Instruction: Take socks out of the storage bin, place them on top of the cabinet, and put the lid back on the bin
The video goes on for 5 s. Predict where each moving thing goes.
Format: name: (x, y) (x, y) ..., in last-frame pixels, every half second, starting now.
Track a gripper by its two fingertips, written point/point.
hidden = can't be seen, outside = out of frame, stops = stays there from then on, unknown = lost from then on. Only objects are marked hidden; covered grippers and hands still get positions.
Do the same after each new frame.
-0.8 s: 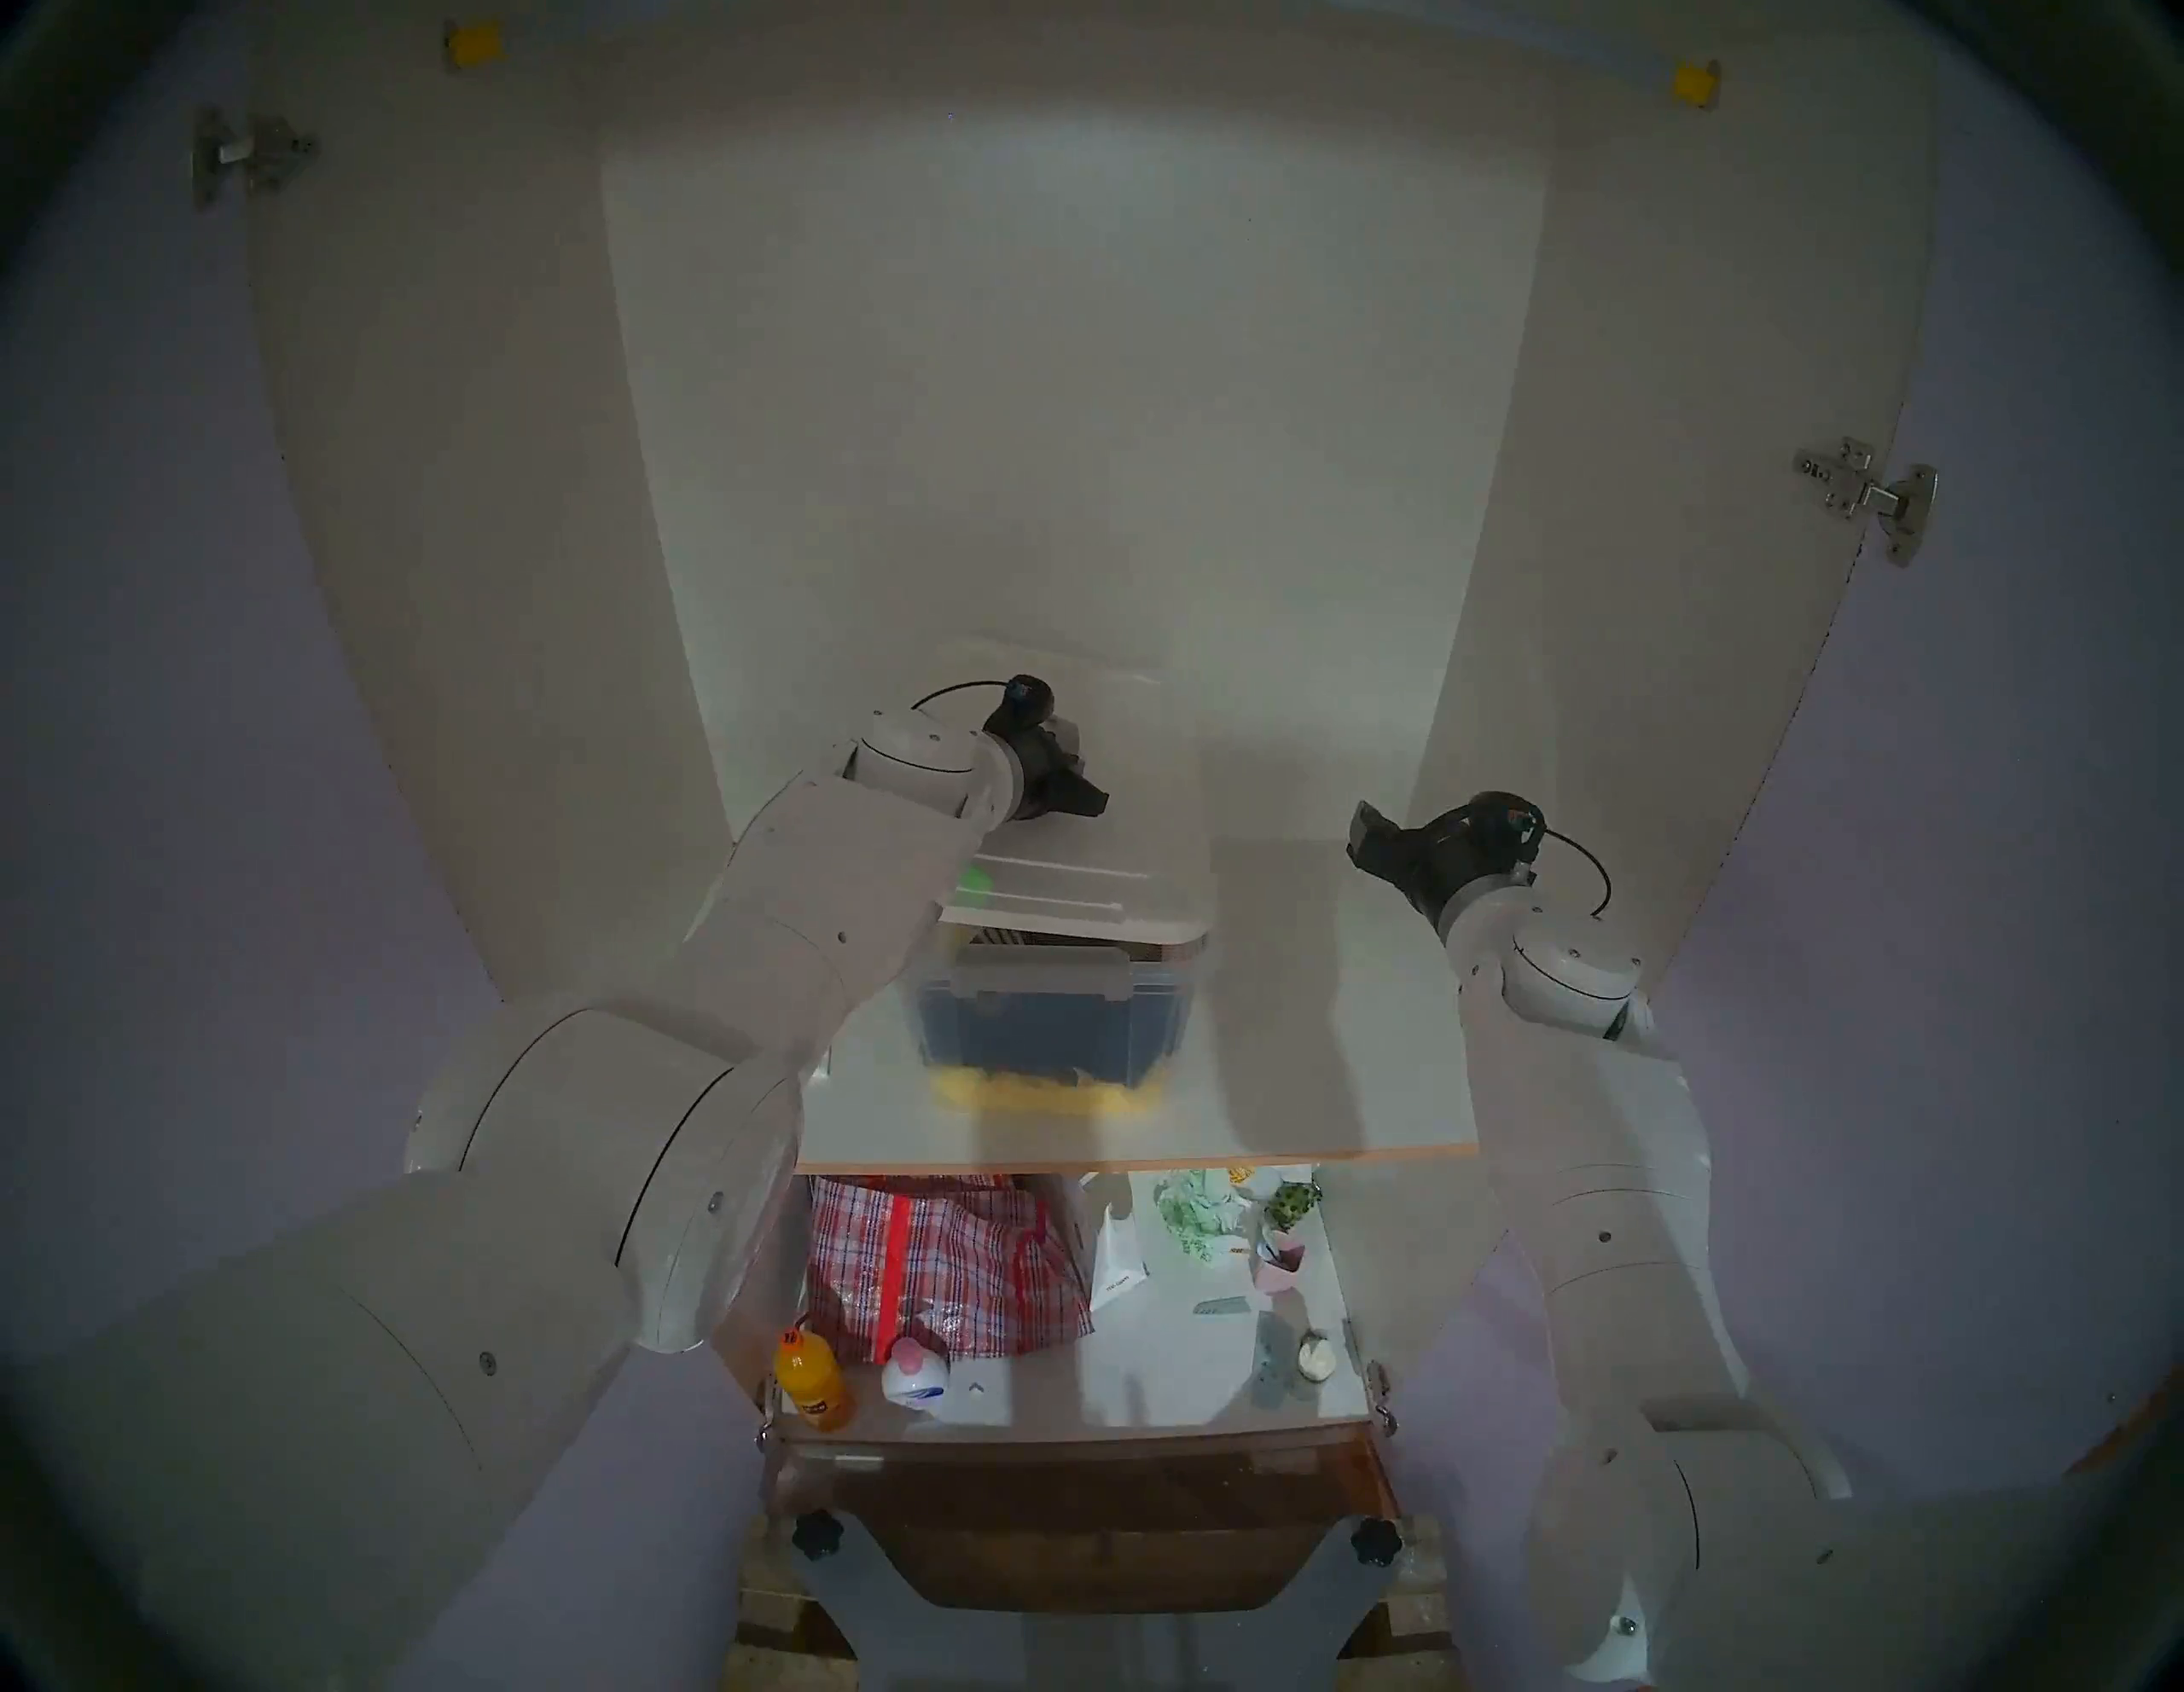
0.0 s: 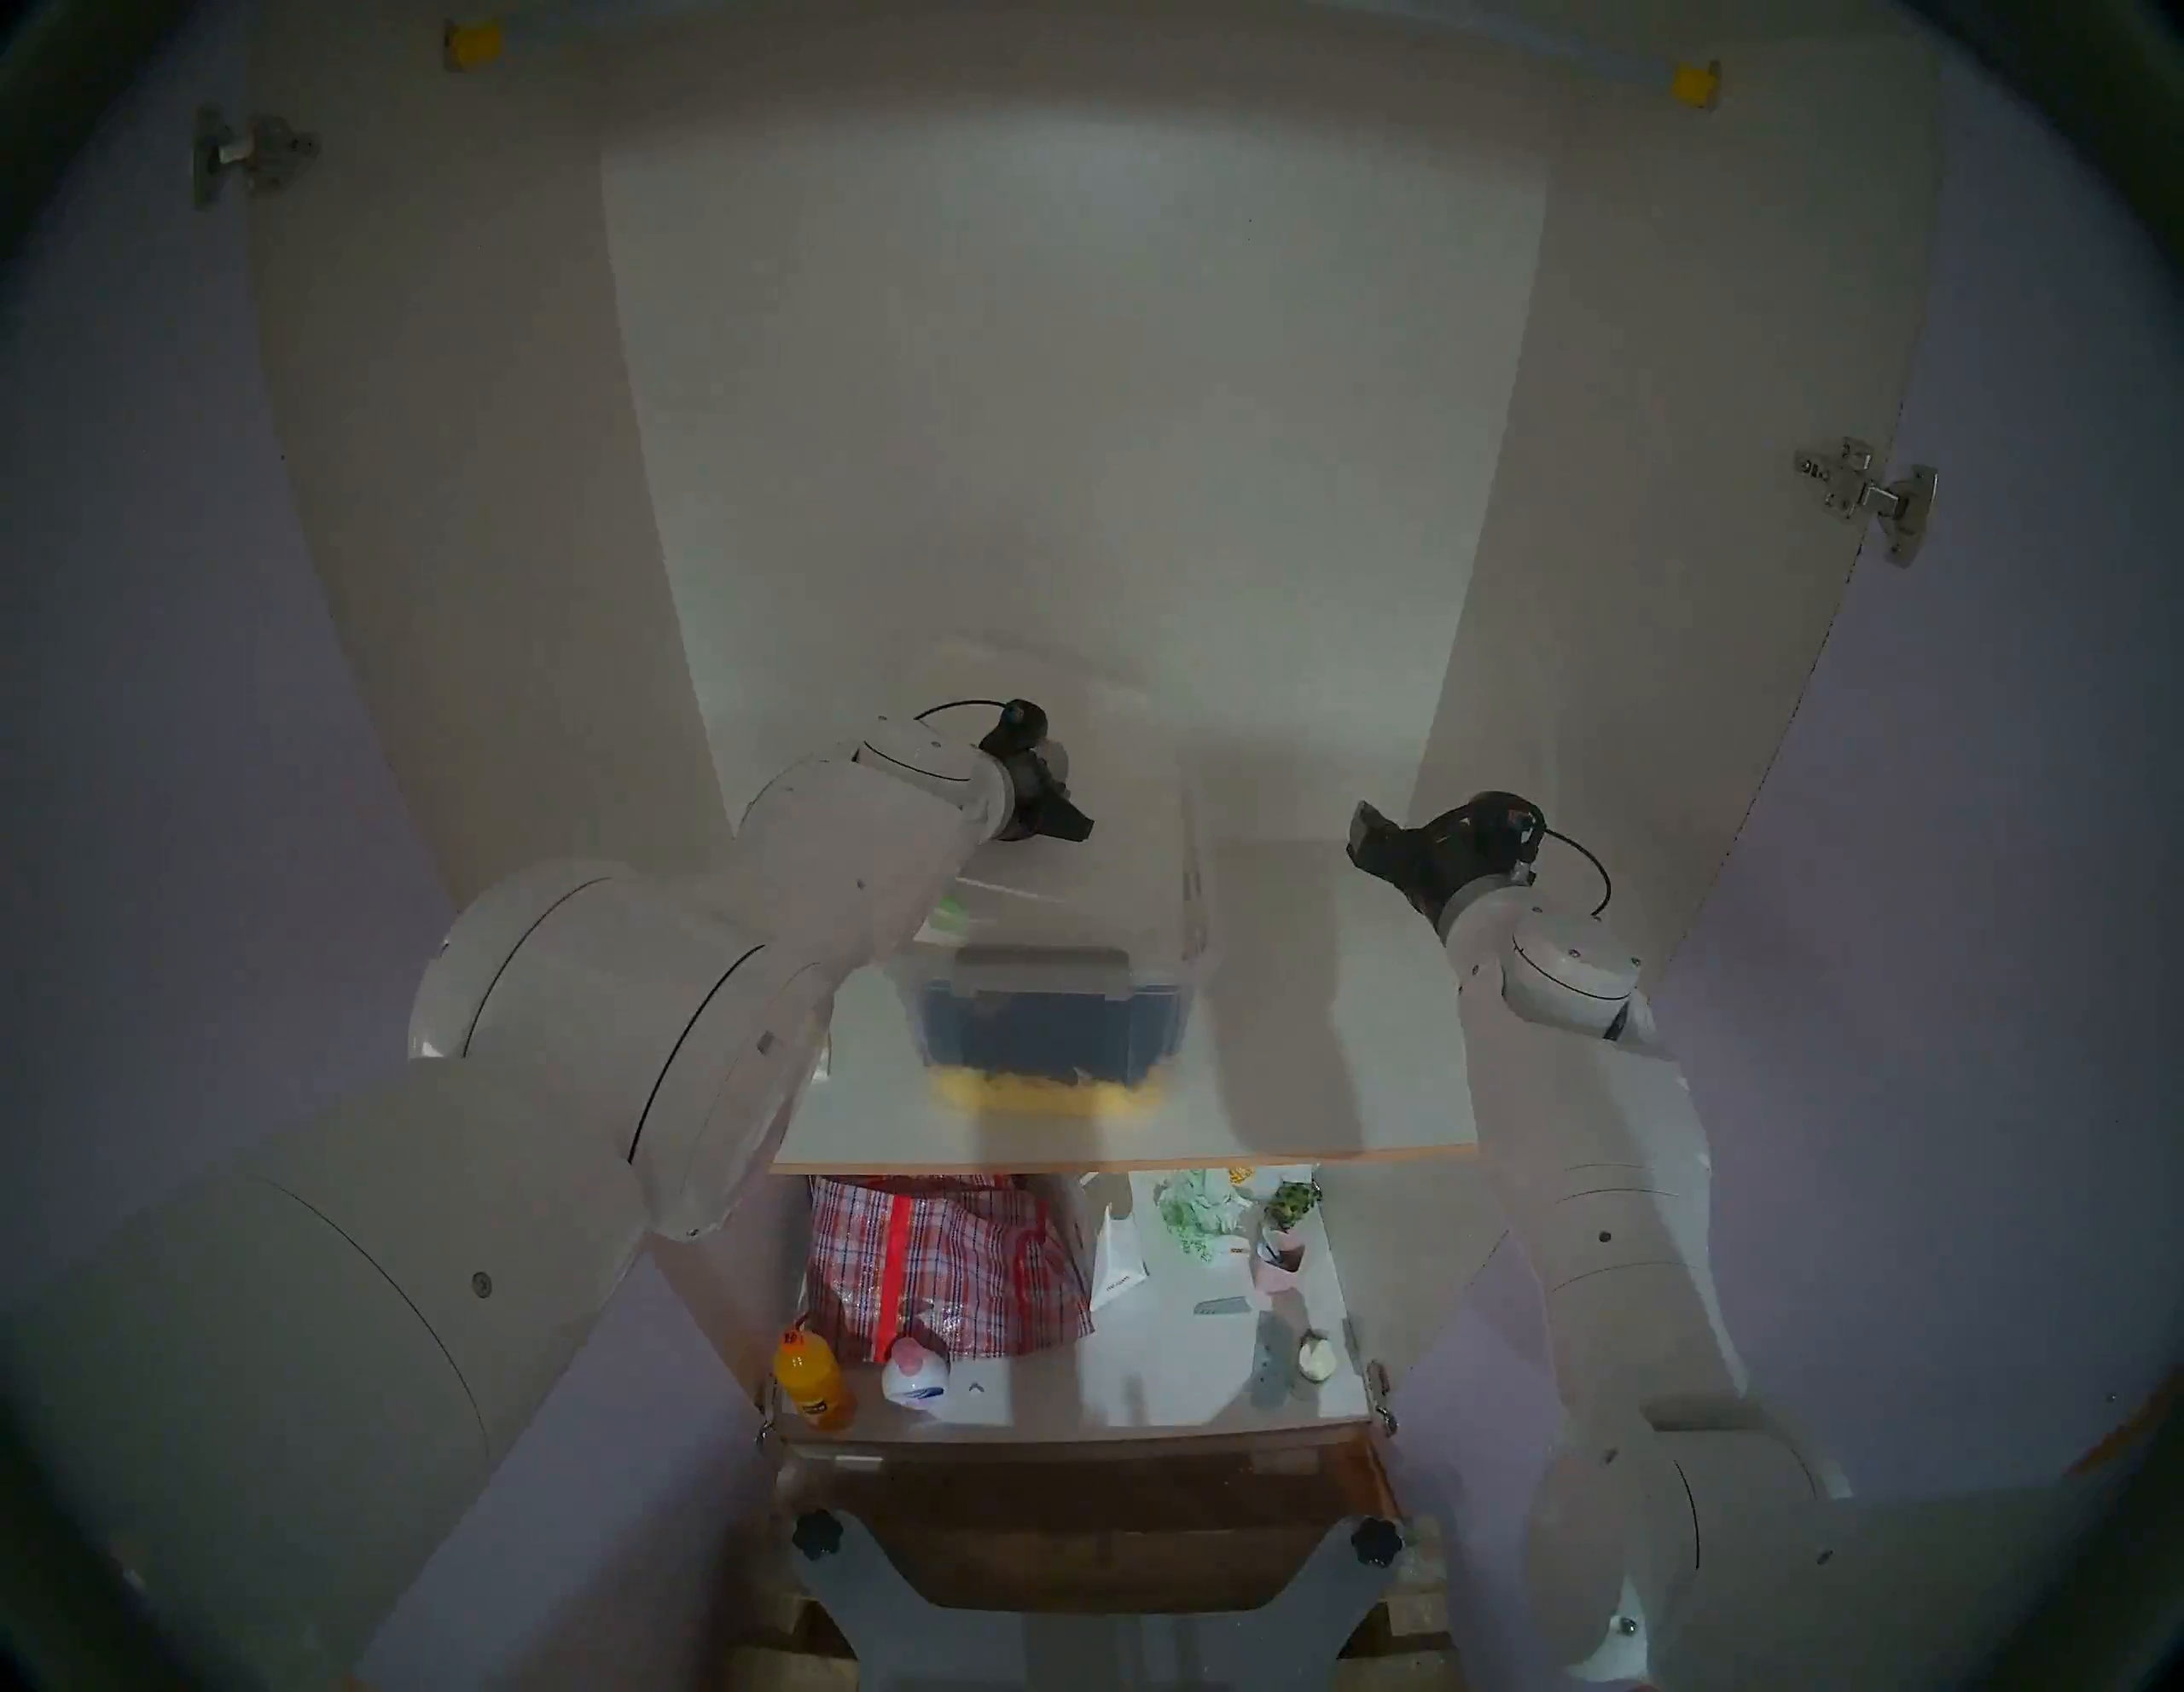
robot's left gripper: (1061, 789)/(1065, 791) (1073, 803)/(1076, 805) (1063, 764)/(1065, 765) (1070, 778)/(1073, 779) (1054, 754)/(1057, 754) (1044, 737)/(1047, 738) (1052, 767)/(1055, 768) (1067, 779)/(1069, 779) (1075, 810)/(1077, 810) (1064, 789)/(1066, 789) (1058, 795)/(1060, 795)

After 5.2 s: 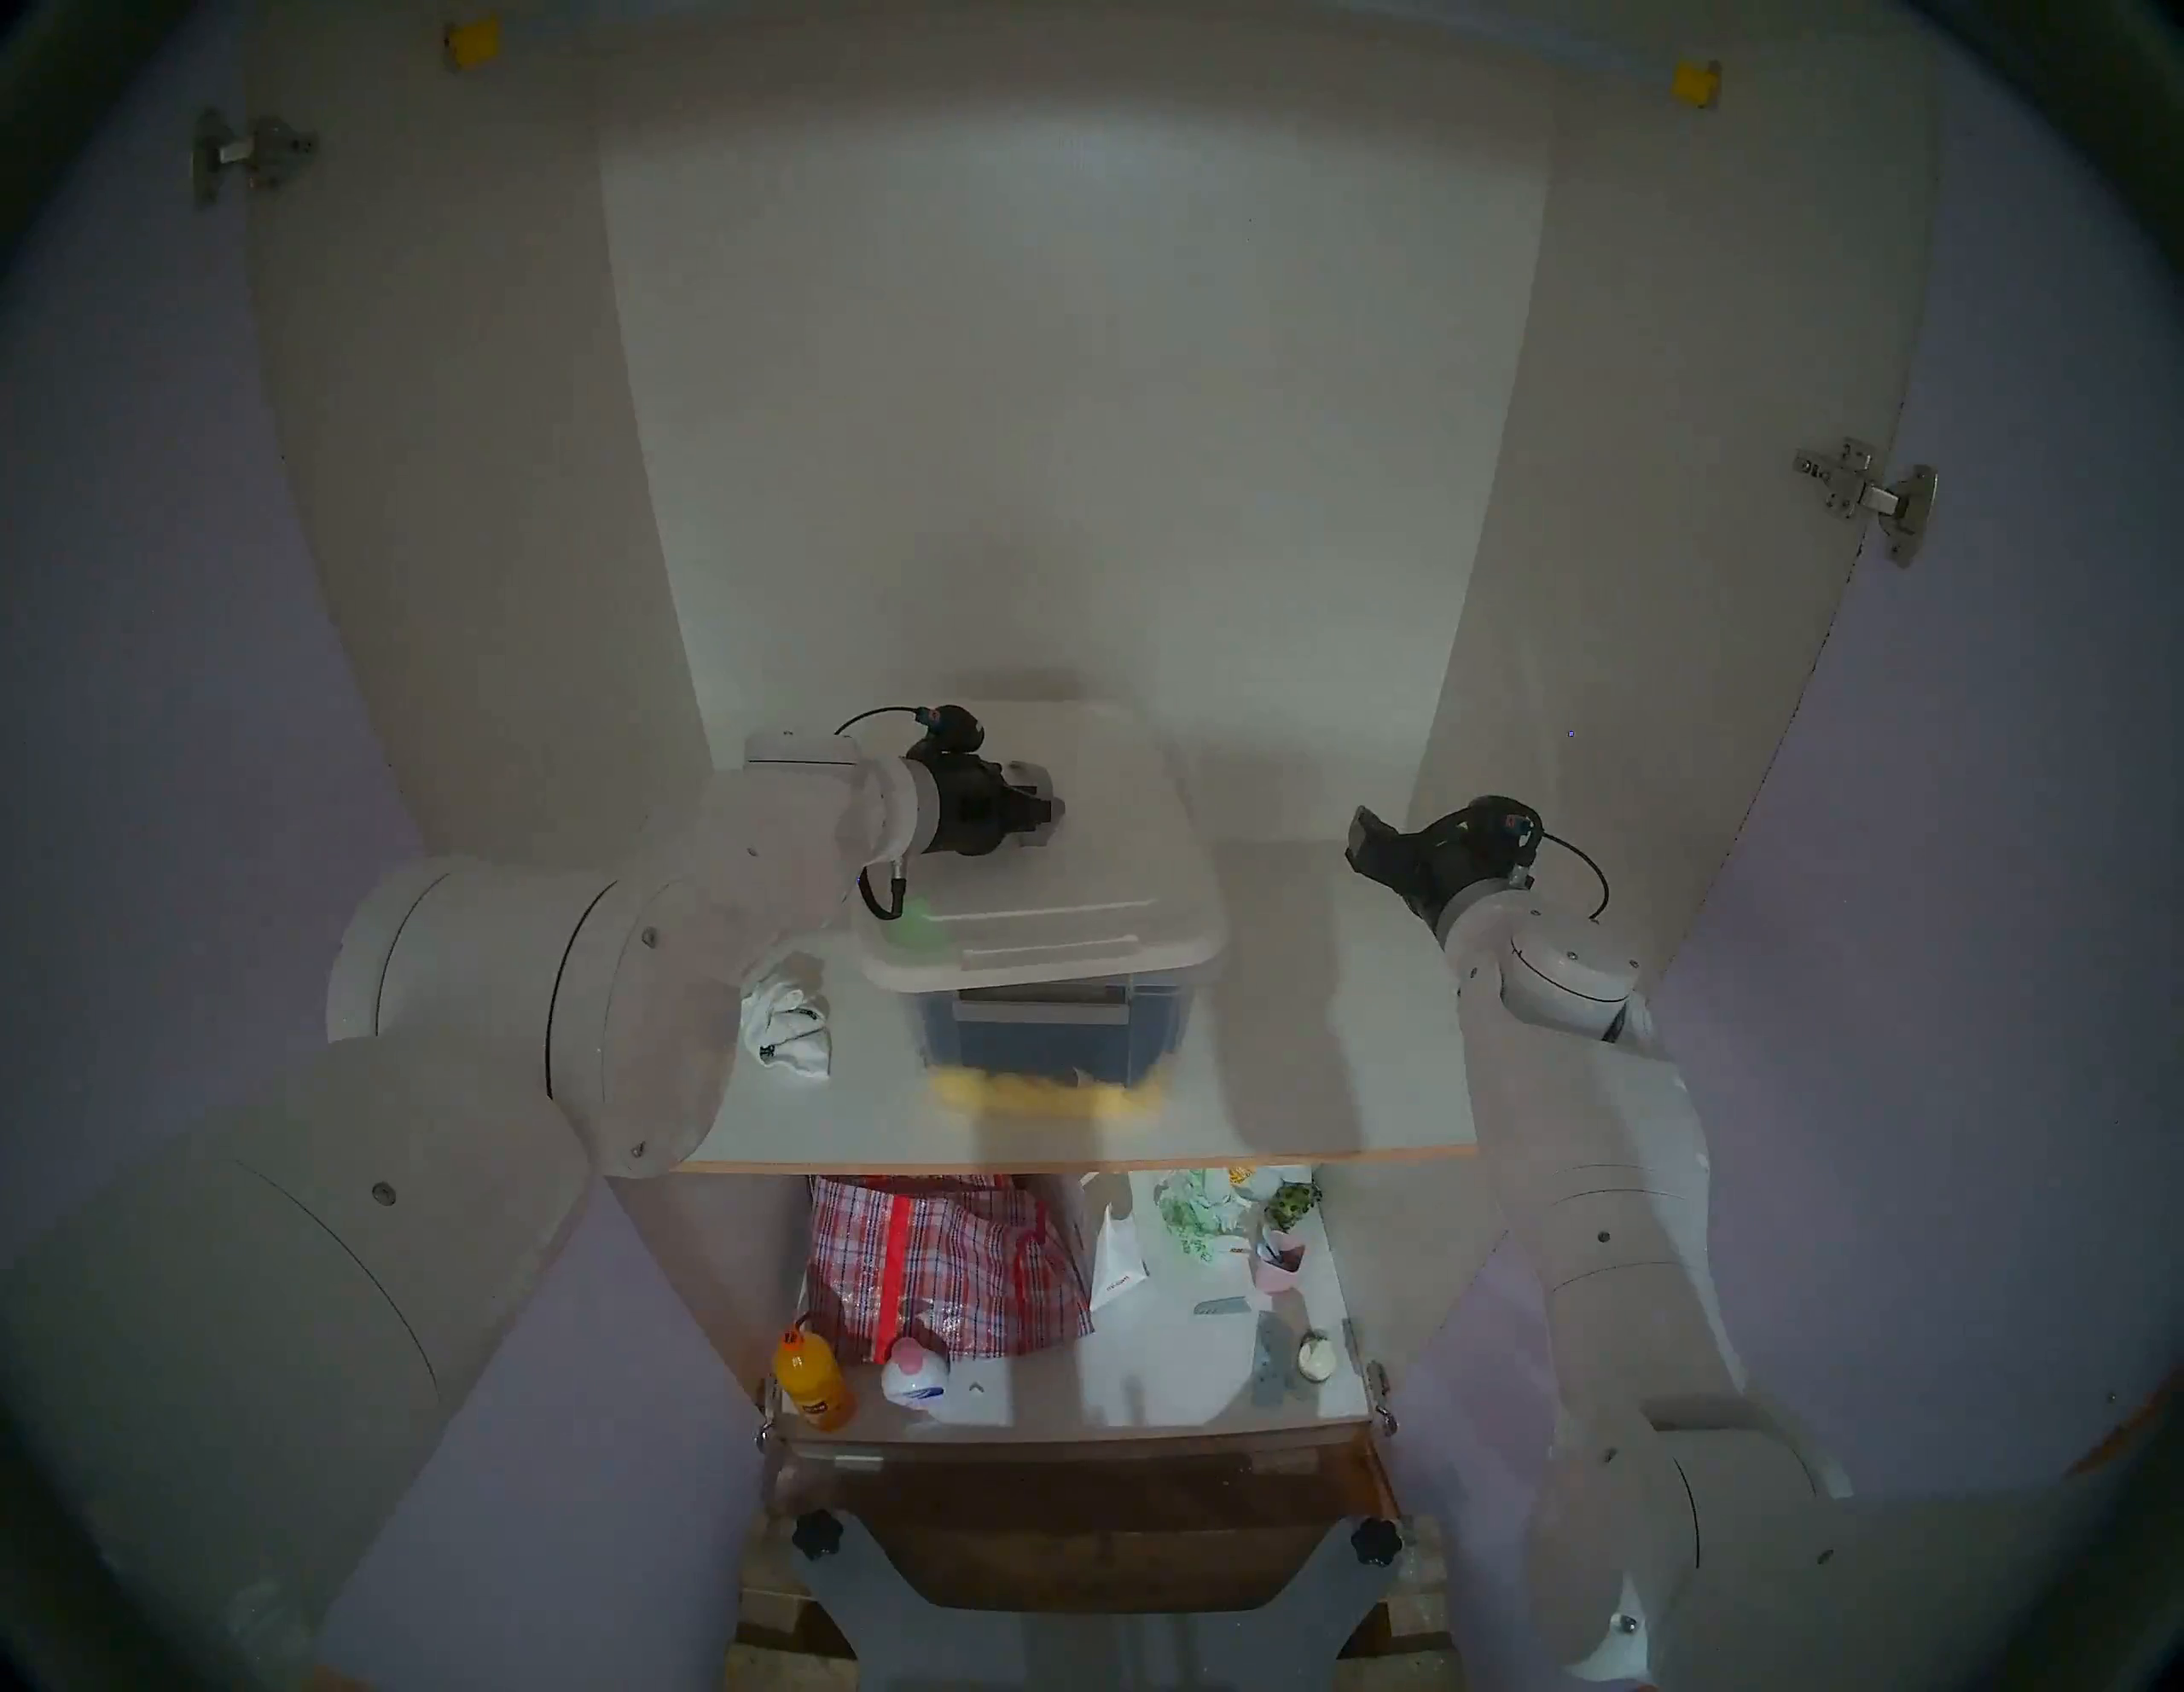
robot's left gripper: (1060, 805)/(1062, 805) (1065, 830)/(1067, 831) (1075, 829)/(1079, 833) (1084, 827)/(1087, 832) (1073, 827)/(1077, 831) (1066, 826)/(1070, 830) (1035, 795)/(1087, 840) (1025, 776)/(1075, 831) (1000, 754)/(1051, 808) (942, 732)/(990, 792) (837, 737)/(886, 797)

